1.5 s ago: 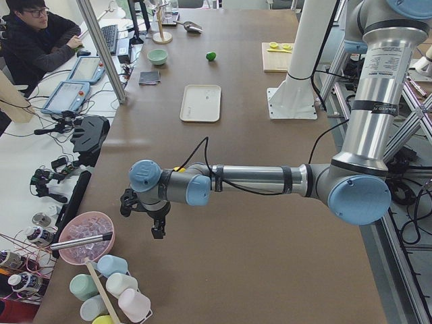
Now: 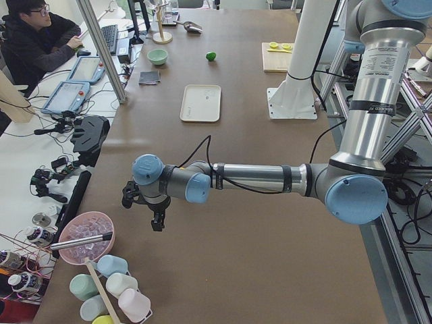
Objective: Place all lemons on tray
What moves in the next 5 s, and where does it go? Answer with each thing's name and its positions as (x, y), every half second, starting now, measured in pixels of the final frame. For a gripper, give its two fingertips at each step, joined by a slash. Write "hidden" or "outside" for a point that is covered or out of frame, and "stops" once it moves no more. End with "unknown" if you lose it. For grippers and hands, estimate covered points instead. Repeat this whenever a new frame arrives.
yellow lemon: (180, 175) (180, 175) (180, 175) (181, 175) (181, 175) (182, 175) (182, 174) (182, 174) (183, 173) (185, 166) (190, 142)
robot's left gripper: (162, 227)/(166, 204) (170, 208)/(175, 186) (173, 191)/(180, 172) (173, 181)/(181, 163) (177, 183)/(185, 166) (176, 181)/(184, 165) (177, 181)/(185, 165) (179, 182)/(187, 166) (181, 181)/(188, 167) (181, 175)/(186, 163) (184, 151)/(187, 140)
robot's right gripper: (215, 7)/(214, 2) (215, 14)/(211, 9) (212, 25)/(207, 20) (211, 30)/(206, 25) stops

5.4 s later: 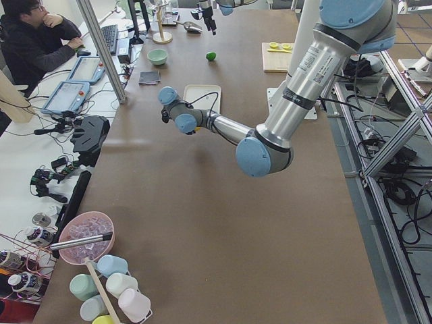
yellow lemon: (194, 125) hidden hidden hidden hidden hidden hidden (202, 105) stops
green lemon: (211, 56) (211, 56) (211, 56) (211, 56) (211, 56) (211, 56) (211, 56) (211, 56) (211, 57) (210, 58) (207, 67)
robot's left gripper: (193, 134)/(195, 123) (199, 117)/(200, 106) (203, 115)/(204, 103) (195, 116)/(196, 102) (179, 127)/(179, 112) (163, 156)/(165, 139) (153, 186)/(160, 169) (152, 191)/(160, 174) stops
robot's right gripper: (212, 32)/(207, 28) (212, 32)/(207, 28) (212, 32)/(207, 28) (211, 33)/(207, 29) (210, 34)/(206, 30) (208, 38)/(205, 33) (209, 47)/(208, 40) (211, 54)/(209, 47) (212, 58)/(209, 52) (210, 59)/(209, 55) (207, 69)/(207, 64)

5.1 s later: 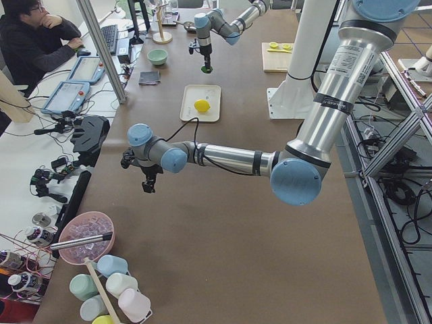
green lemon: (207, 69) (203, 80) (203, 85) stops
robot's left gripper: (153, 192)/(161, 174) (153, 191)/(161, 174) (153, 192)/(161, 175) (154, 193)/(161, 175) (154, 192)/(161, 175) (150, 207)/(159, 189) (148, 233)/(159, 212) (152, 259)/(162, 234) (171, 285)/(175, 255) stops
robot's right gripper: (206, 71)/(206, 67) (202, 83)/(203, 78) (200, 87)/(201, 79) (195, 83)/(196, 74) (187, 62)/(189, 56) (190, 40)/(191, 34) (200, 22)/(199, 17) (210, 5)/(209, 0) outside stops

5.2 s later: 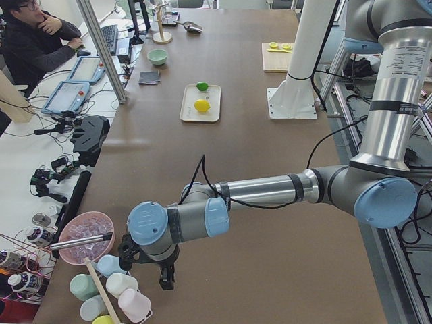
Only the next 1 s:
robot's left gripper: (171, 281)/(172, 250) (170, 278)/(169, 248) (166, 272)/(166, 243)

